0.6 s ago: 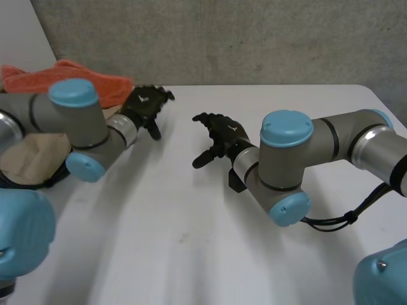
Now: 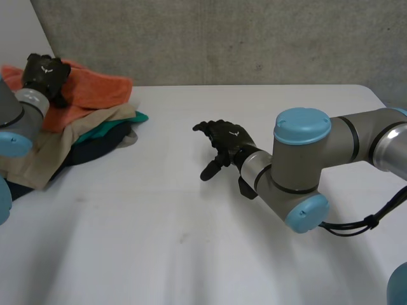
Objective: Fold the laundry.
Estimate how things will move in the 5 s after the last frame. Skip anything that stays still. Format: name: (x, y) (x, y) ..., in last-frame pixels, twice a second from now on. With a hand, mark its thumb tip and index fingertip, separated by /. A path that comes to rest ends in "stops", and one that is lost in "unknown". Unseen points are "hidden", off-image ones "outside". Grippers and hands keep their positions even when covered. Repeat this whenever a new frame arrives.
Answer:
orange towel: (69, 93) (119, 127) (170, 161) (209, 186) (204, 174) (200, 161) (197, 152) (203, 154) (209, 157) (212, 152) (210, 133)
left robot hand: (65, 105)/(69, 67) (83, 124)/(93, 80) (102, 143)/(118, 93) (116, 159)/(137, 104) (116, 164)/(135, 112) (116, 168)/(132, 119) (118, 171)/(132, 124) (123, 168)/(138, 124) (129, 164)/(144, 123) (130, 143)/(144, 109) (123, 98)/(134, 74)
right robot hand: (203, 177)/(194, 129) (230, 195)/(213, 146) (256, 213)/(233, 163) (279, 223)/(250, 174) (285, 202)/(260, 160) (292, 181)/(271, 145) (295, 164)/(278, 134) (283, 167)/(271, 136) (272, 169)/(265, 139) (269, 154)/(264, 124) (279, 112)/(271, 84)

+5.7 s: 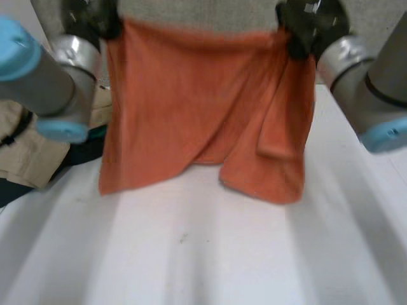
orange towel: (207, 108) (211, 134) (215, 155) (215, 155) (215, 152) (215, 149) (217, 155) (217, 76) (224, 61) (237, 137) (234, 139)
left robot hand: (113, 36)/(120, 25) (123, 128)/(133, 101) (135, 202)/(147, 162) (149, 192)/(158, 157) (138, 170)/(146, 144) (127, 147)/(134, 130) (108, 131)/(115, 114) outside outside (118, 162)/(130, 130) (111, 146)/(118, 129)
right robot hand: (294, 53)/(282, 27) (290, 129)/(274, 102) (287, 189)/(269, 163) (289, 189)/(271, 163) (292, 189)/(281, 167) (296, 189)/(290, 171) (336, 136)/(324, 118) outside outside (339, 170)/(329, 144) (331, 187)/(322, 160)

